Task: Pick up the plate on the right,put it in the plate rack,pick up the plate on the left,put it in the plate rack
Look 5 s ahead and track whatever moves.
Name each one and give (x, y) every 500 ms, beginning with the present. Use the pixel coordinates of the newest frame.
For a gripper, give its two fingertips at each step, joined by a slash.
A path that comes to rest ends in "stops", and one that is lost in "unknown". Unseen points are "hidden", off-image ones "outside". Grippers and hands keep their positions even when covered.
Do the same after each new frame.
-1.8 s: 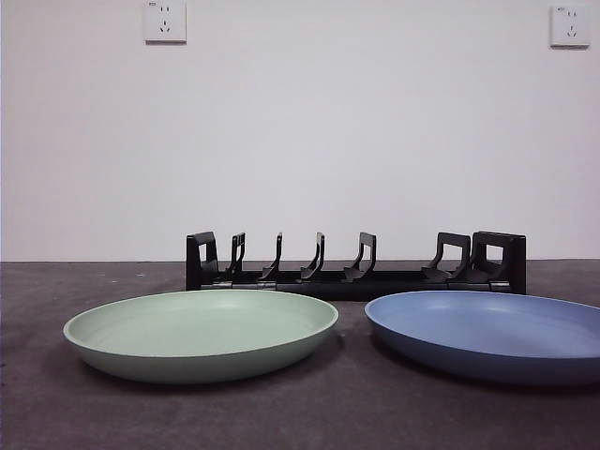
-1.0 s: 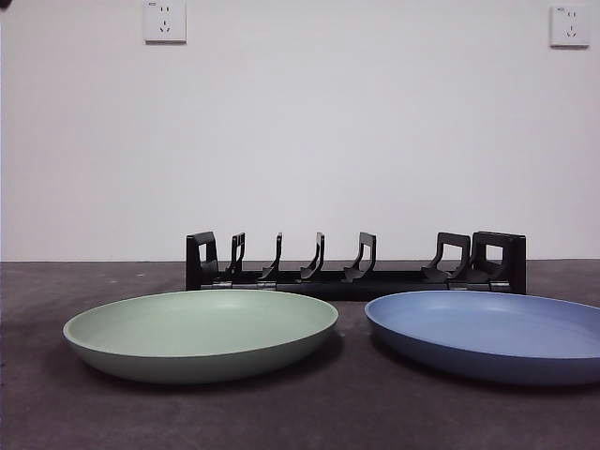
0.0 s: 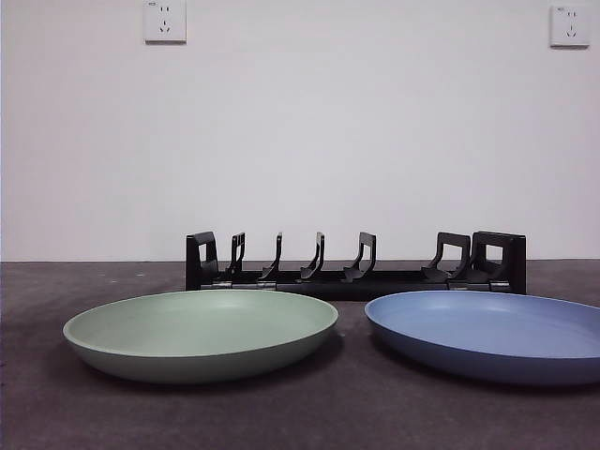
blue plate: (500, 337) (500, 337) (500, 337) (500, 337) (500, 337) (500, 337) (489, 337) (479, 336) (479, 267) (472, 138) (449, 57)
right gripper: outside outside (574, 72)/(598, 94) (561, 150)/(598, 168) (556, 250)/(598, 260) (561, 302)/(598, 307) (575, 320)/(598, 321) (577, 324)/(590, 326) (576, 251)/(586, 255) (569, 122)/(578, 128) (544, 40)/(552, 47)

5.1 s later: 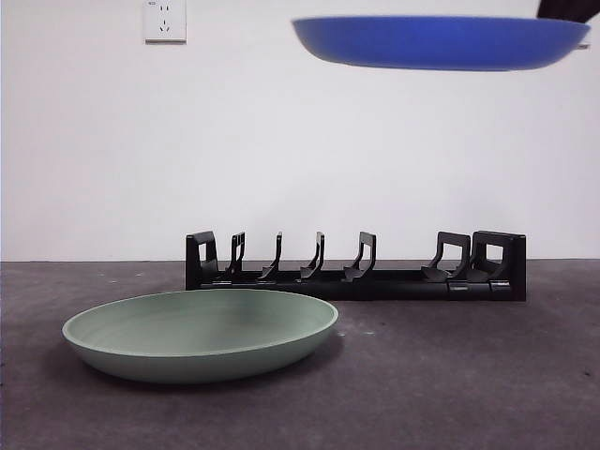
blue plate: (441, 42) (387, 30) (376, 24) (371, 17) (354, 21) (325, 37) (303, 49) (298, 32) (275, 80) (266, 176) (269, 211)
left gripper: outside outside (240, 27)/(264, 0) (259, 28)/(276, 2) (265, 25)/(269, 13) (246, 36)/(250, 25) (253, 34)/(256, 24) outside (289, 40)/(286, 34) (285, 145)/(283, 140) (266, 192)/(280, 186)
right gripper: (535, 24)/(543, 31) (489, 15)/(497, 23) (479, 9)/(486, 19) (476, 10)/(485, 22) (473, 14)/(482, 32) (456, 11)/(474, 48) outside outside outside outside outside

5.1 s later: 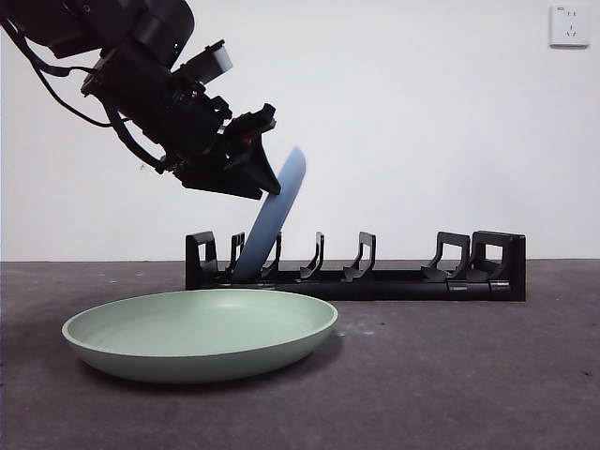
green plate: (201, 336) (201, 336) (201, 336) (201, 336) (201, 336) (201, 336) (198, 337) (197, 325) (246, 212) (284, 72) (296, 23)
left gripper: (261, 198)/(279, 192) (247, 148)/(278, 137) outside outside outside outside outside outside outside outside (185, 58)/(211, 0)
right gripper: outside outside outside (323, 129)/(367, 156) (286, 260)/(334, 270) (285, 298)/(331, 303) (286, 318)/(322, 319) (304, 308)/(312, 305) (345, 179)/(353, 178) (386, 66)/(396, 68) outside

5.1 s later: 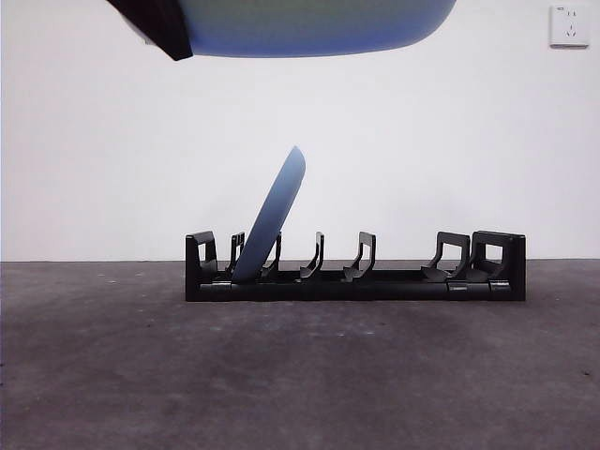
green plate: (298, 13) (295, 13) (304, 21) (338, 33) (374, 45) (357, 144) (357, 203) (360, 218) stops
left gripper: (185, 58)/(211, 0) (205, 35)/(209, 17) (216, 29)/(220, 17) (239, 25)/(242, 15) outside (384, 122)/(382, 115) (373, 185)/(379, 180) (361, 202)/(384, 199) (364, 202)/(397, 197) outside outside

